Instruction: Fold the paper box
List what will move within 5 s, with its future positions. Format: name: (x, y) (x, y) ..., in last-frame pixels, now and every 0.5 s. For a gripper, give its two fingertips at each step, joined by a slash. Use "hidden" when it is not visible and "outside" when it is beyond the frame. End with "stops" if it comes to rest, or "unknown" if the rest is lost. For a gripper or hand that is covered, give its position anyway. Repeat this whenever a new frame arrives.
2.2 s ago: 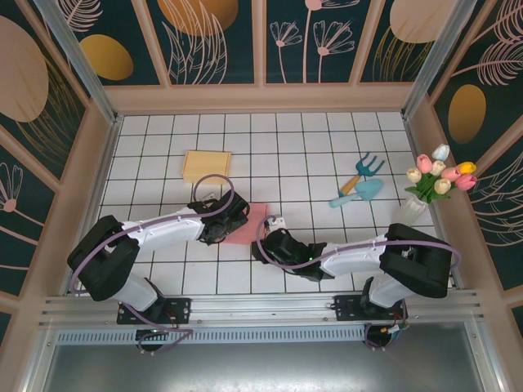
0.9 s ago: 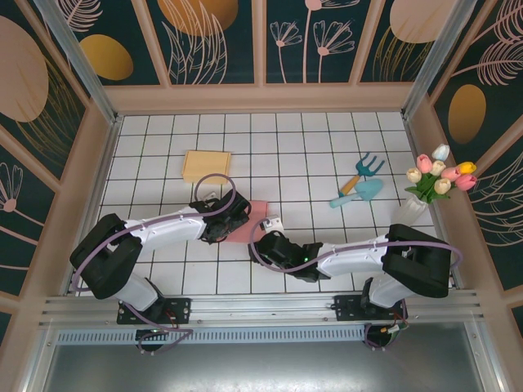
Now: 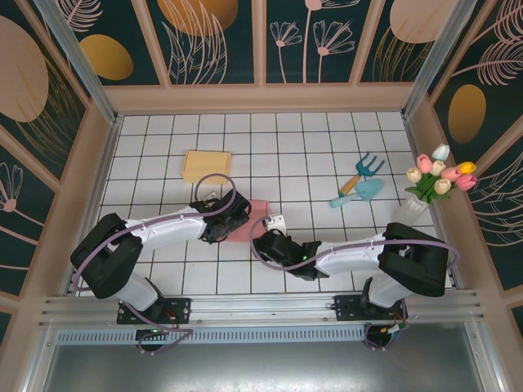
robot's right gripper: (257, 239)/(271, 236) (255, 238)/(268, 235) (255, 240)/(267, 237) (256, 241)/(267, 238) (256, 241)/(268, 238) (257, 242)/(268, 239) (257, 243)/(268, 239) (261, 242)/(270, 238) (260, 240)/(271, 237) (267, 235)/(277, 232) (265, 237)/(274, 235)

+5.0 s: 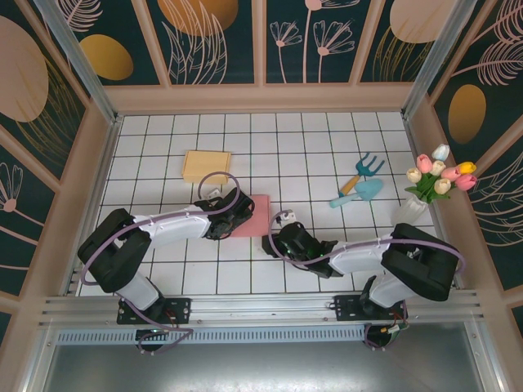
robot's right gripper: (265, 237)/(274, 235) (264, 236)/(272, 234) (265, 234)/(273, 232) (265, 234)/(273, 232) (266, 230)/(273, 229) (266, 230)/(273, 230) (267, 229)/(273, 229) (267, 229)/(274, 228) (268, 228)/(274, 227) (269, 226)/(275, 225) (270, 223)/(276, 222)

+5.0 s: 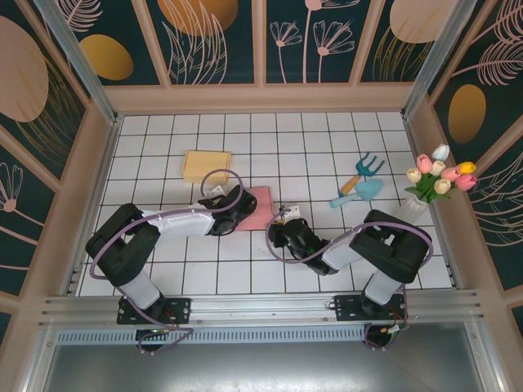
robot's left gripper: (223, 222)/(244, 207) (225, 223)/(245, 207) (227, 228)/(246, 212) (227, 231)/(245, 214) (226, 229)/(244, 212) (227, 225)/(245, 209) (227, 225)/(245, 208) (227, 225)/(245, 208) (226, 223)/(244, 206) (224, 228)/(247, 218) (215, 193)/(239, 188)
robot's right gripper: (270, 223)/(276, 222) (270, 224)/(276, 223) (271, 229)/(276, 228) (271, 229)/(276, 229) (272, 228)/(277, 227) (271, 223)/(279, 222) (269, 220)/(275, 219) (264, 226)/(269, 225) (263, 222)/(268, 221) (277, 210)/(281, 210) (281, 211)/(282, 211)

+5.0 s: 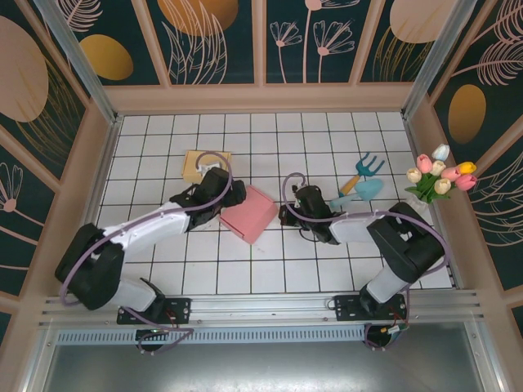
pink paper box: (248, 214) (246, 213) (252, 212) (255, 215) (256, 215) (256, 215) (257, 215) (256, 213) (256, 213) (256, 213) (262, 198)
robot's left gripper: (215, 193)/(239, 188) (232, 194)/(254, 193) (244, 196)/(265, 196) (233, 195)/(255, 191) (224, 216)/(246, 212) (233, 217)/(254, 213) (235, 216)/(255, 210) (214, 209)/(234, 199) (224, 231)/(240, 219) (233, 233)/(248, 221) (235, 217)/(250, 209)
robot's right gripper: (281, 211)/(282, 211) (274, 208)/(274, 208) (274, 202)/(275, 202) (282, 211)/(282, 211) (273, 234)/(273, 234) (266, 241)/(267, 241) (261, 240)/(262, 240) (270, 220)/(281, 219) (275, 191)/(288, 187) (266, 195)/(278, 191) (268, 195)/(278, 192)

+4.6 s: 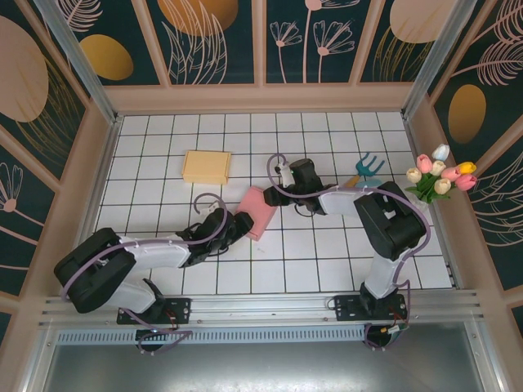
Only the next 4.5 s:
pink paper box: (256, 213) (263, 194) (271, 175) (271, 170) stops
robot's left gripper: (235, 231)/(249, 220) (236, 207)/(252, 200) (247, 169)/(265, 165) (242, 165)/(265, 160) (219, 158)/(246, 155) (164, 184)/(196, 183) (142, 188)/(173, 183) (130, 188)/(160, 180) (131, 182)/(160, 174) (131, 182)/(160, 174)
robot's right gripper: (265, 195)/(277, 192) (271, 191)/(280, 189) (282, 175)/(293, 174) (283, 172)/(296, 171) (296, 160)/(322, 159) (345, 169)/(375, 171) (352, 179)/(381, 182) (353, 178)/(381, 181) stops

